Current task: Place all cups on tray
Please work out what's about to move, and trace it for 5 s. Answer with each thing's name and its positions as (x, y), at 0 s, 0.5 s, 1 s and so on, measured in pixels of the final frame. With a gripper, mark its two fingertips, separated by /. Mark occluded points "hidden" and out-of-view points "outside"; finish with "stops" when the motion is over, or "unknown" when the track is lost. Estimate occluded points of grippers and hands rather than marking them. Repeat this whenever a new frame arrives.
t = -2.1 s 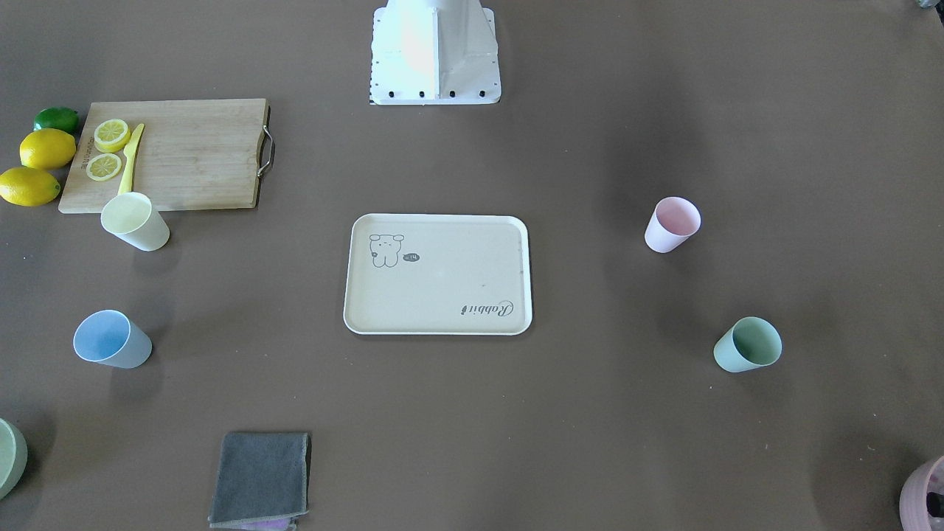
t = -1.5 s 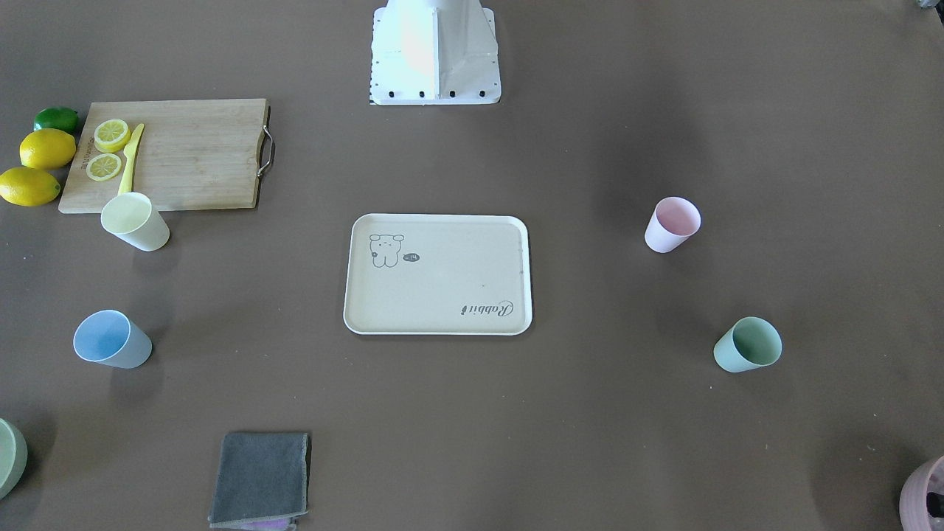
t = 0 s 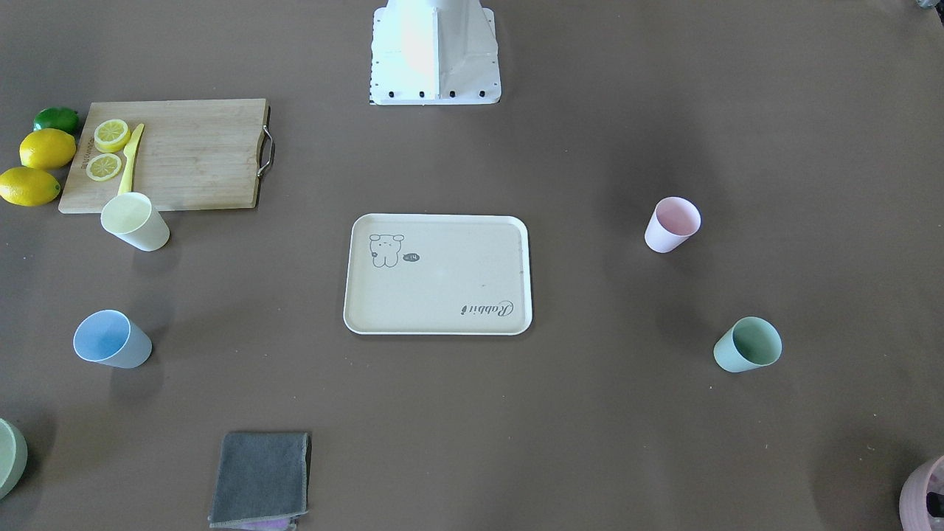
green cup: (748, 345) (748, 345) (748, 345) (732, 343) (699, 340) (666, 337) (615, 329) (539, 314) (523, 306) (506, 299) (499, 295)
robot's left gripper: outside outside (872, 323)/(815, 308) (787, 353)/(738, 341) (766, 345)/(749, 339) (728, 344)/(727, 344) (619, 331)/(618, 331) (549, 312)/(548, 312) (524, 299)/(522, 299) (535, 291)/(496, 284) (633, 297)/(574, 283)
robot's right gripper: outside outside outside (20, 267)/outside (22, 268)/outside (21, 267)/outside (19, 270)/outside (21, 275)/outside (35, 276)/outside (51, 284)/outside (70, 315)/(5, 318)

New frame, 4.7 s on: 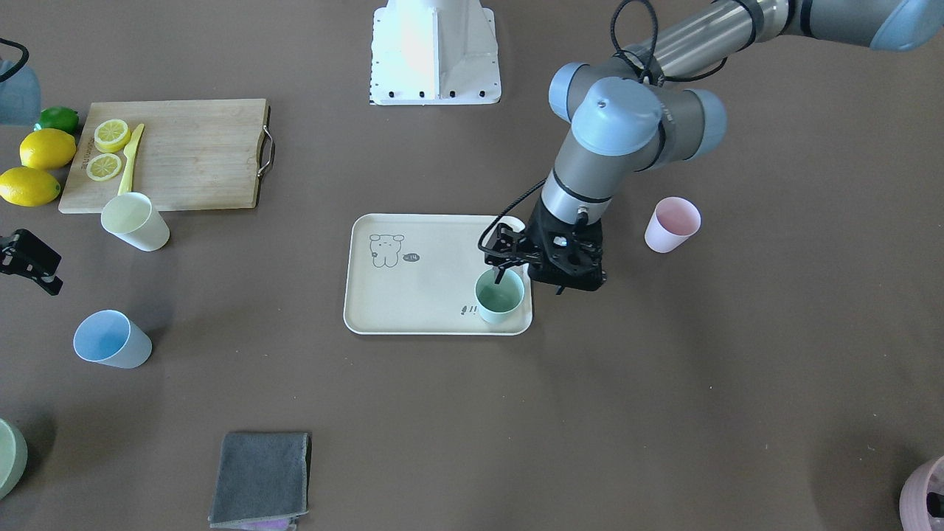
blue cup: (112, 339) (112, 339) (112, 339) (135, 336) (185, 329) (253, 310) (320, 292) (367, 279) stops
pink cup: (673, 224) (673, 224) (673, 224) (673, 224) (673, 224) (673, 224) (673, 224) (673, 224) (673, 224) (673, 224) (649, 222)
robot's left gripper: (572, 292)/(516, 281) (663, 297)/(604, 282) (672, 296)/(612, 280) (672, 296)/(612, 281) (725, 296)/(665, 279) (788, 278)/(728, 260) (792, 271)/(732, 253) (800, 246)/(743, 230) (750, 217)/(701, 205) (721, 216)/(680, 206) (693, 216)/(681, 213)
robot's right gripper: (59, 296)/outside (81, 324)/(22, 326) (98, 342)/(60, 343) (98, 341)/(96, 341) (166, 327)/(164, 327) (306, 292)/(304, 292) (350, 273)/(347, 272) (355, 287)/(308, 280) (268, 287)/(202, 281) (156, 260)/(83, 261) (93, 245)/(18, 248)

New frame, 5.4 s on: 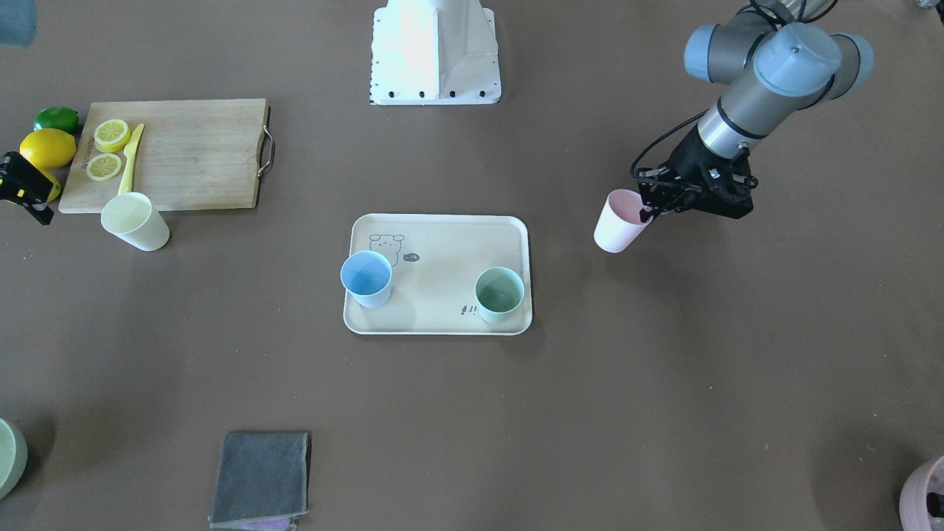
pink cup: (622, 220) (536, 218) (520, 223) (508, 228) (501, 232) stops
pale yellow cup: (136, 221) (136, 221) (136, 221) (136, 221) (136, 221) (145, 222) (182, 227) (257, 221) (357, 208) (379, 219) (381, 220)
robot's left gripper: (646, 219)/(645, 218) (553, 215)/(552, 215) (522, 221)/(515, 221) (546, 223)/(500, 217) (616, 243)/(558, 234) (624, 247)/(567, 237) (629, 249)/(572, 239) (708, 267)/(648, 255) (796, 290)/(732, 275) (801, 291)/(737, 276) (809, 286)/(746, 272)
robot's right gripper: (49, 221)/outside (32, 209)/outside (38, 208)/outside (77, 207)/(17, 210) (122, 209)/(67, 209) (120, 213)/(108, 213) (143, 219)/(140, 219) (242, 220)/(240, 220) (340, 199)/(338, 199) (368, 205)/(361, 205) (371, 214)/(324, 210)

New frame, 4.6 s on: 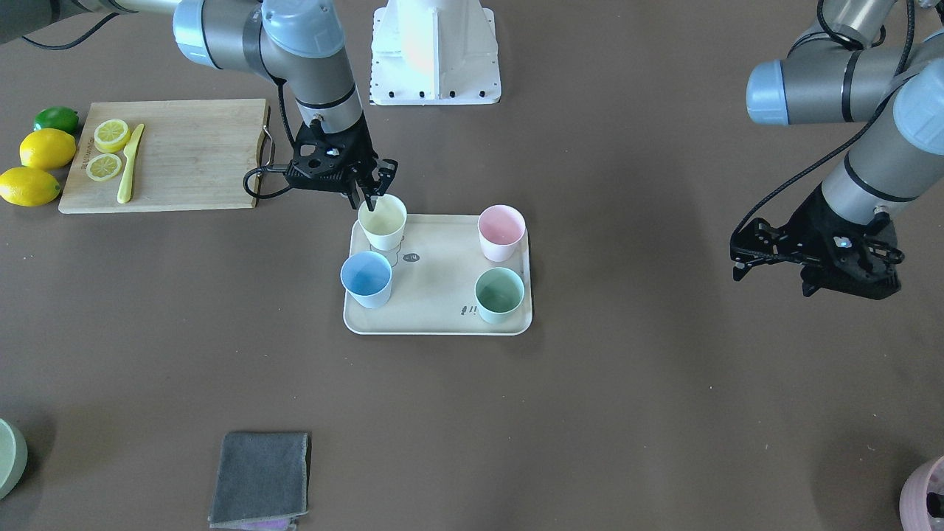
robot's left gripper: (801, 290)/(738, 276) (821, 282)/(759, 269) outside/(908, 232) outside outside outside outside stops
robot's right gripper: (371, 207)/(358, 206) (359, 219)/(306, 215) (212, 244)/(141, 243) outside outside outside outside outside stops

